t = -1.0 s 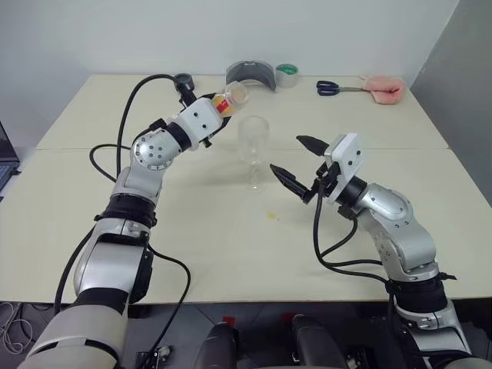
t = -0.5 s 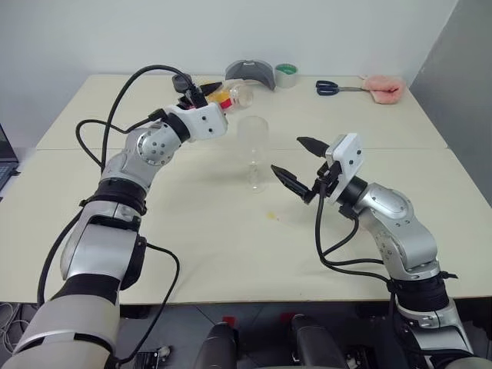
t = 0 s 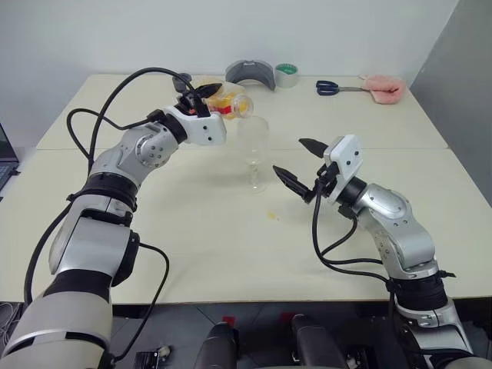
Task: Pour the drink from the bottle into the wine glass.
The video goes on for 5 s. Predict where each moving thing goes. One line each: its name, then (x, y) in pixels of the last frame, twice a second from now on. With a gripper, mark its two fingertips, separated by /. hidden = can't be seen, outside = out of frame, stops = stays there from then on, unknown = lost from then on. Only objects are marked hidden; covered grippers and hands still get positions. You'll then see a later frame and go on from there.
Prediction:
clear bottle of orange drink with red label: (221, 95) (220, 91) (219, 88) (216, 84) (214, 81) (211, 79) (210, 76) (208, 76) (205, 78) (201, 79) (167, 137)
left gripper: (222, 84)/(221, 112) (224, 78)/(221, 108) (222, 72)/(219, 105) (221, 71)/(217, 104) (218, 68)/(215, 102) (214, 66)/(212, 100) (215, 62)/(212, 97) (211, 63)/(213, 94) (199, 69)/(215, 89) (187, 75)/(216, 85) (149, 136)/(179, 137)
right gripper: (298, 140)/(273, 165) (297, 135)/(271, 161) (292, 137)/(268, 165) (292, 138)/(266, 166) (291, 140)/(266, 168) (288, 142)/(264, 171) (287, 143)/(263, 171) (285, 144)/(261, 172) (281, 145)/(257, 173) (278, 145)/(253, 175) (254, 172)/(238, 208)

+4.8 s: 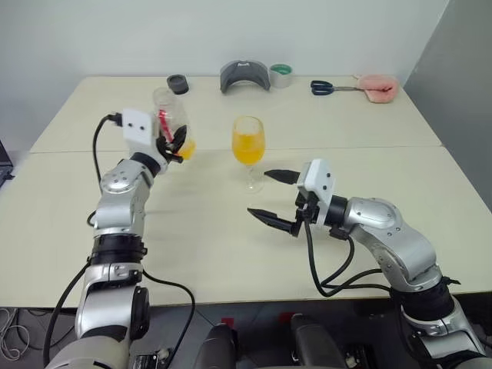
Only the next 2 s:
clear bottle of orange drink with red label: (174, 125) (157, 156) stops
left gripper: (155, 123)/(186, 125) (138, 155)/(168, 155) (144, 158)/(175, 160) (142, 164)/(176, 169) (139, 169)/(175, 175)
right gripper: (264, 173)/(247, 208) (240, 171)/(224, 207) (243, 168)/(226, 202) (250, 179)/(233, 212) (261, 188)/(242, 216)

